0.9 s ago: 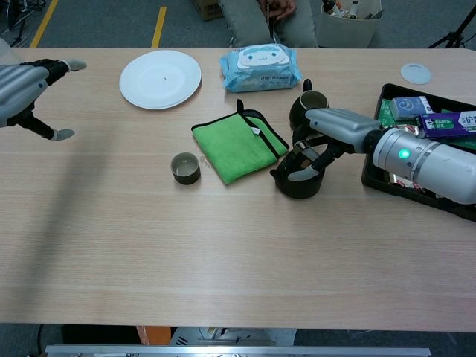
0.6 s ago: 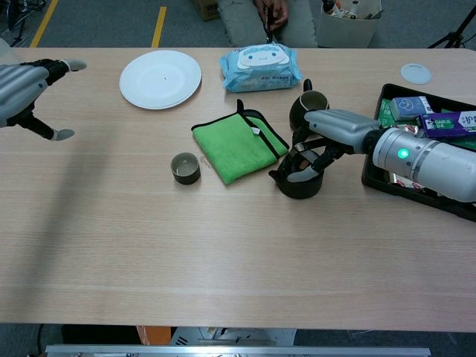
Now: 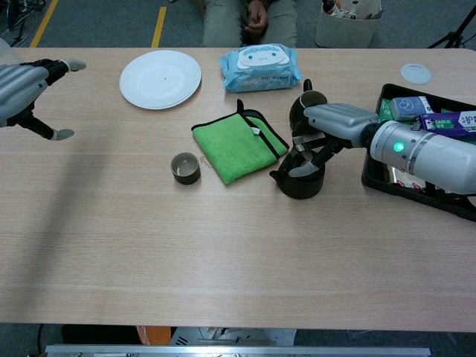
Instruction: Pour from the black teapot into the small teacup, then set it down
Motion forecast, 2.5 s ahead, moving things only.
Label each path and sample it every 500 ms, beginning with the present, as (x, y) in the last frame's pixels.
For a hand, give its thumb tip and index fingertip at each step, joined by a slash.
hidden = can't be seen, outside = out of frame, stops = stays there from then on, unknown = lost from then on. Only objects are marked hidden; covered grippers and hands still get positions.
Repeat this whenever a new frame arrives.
left robot hand: (74, 132)/(86, 65) (71, 131)/(82, 63) (63, 121)/(70, 48) (46, 115)/(44, 34) outside outside
right robot hand: (289, 174)/(311, 158) (289, 160)/(283, 130) (335, 139)/(309, 90) (411, 121)/(394, 61) outside outside

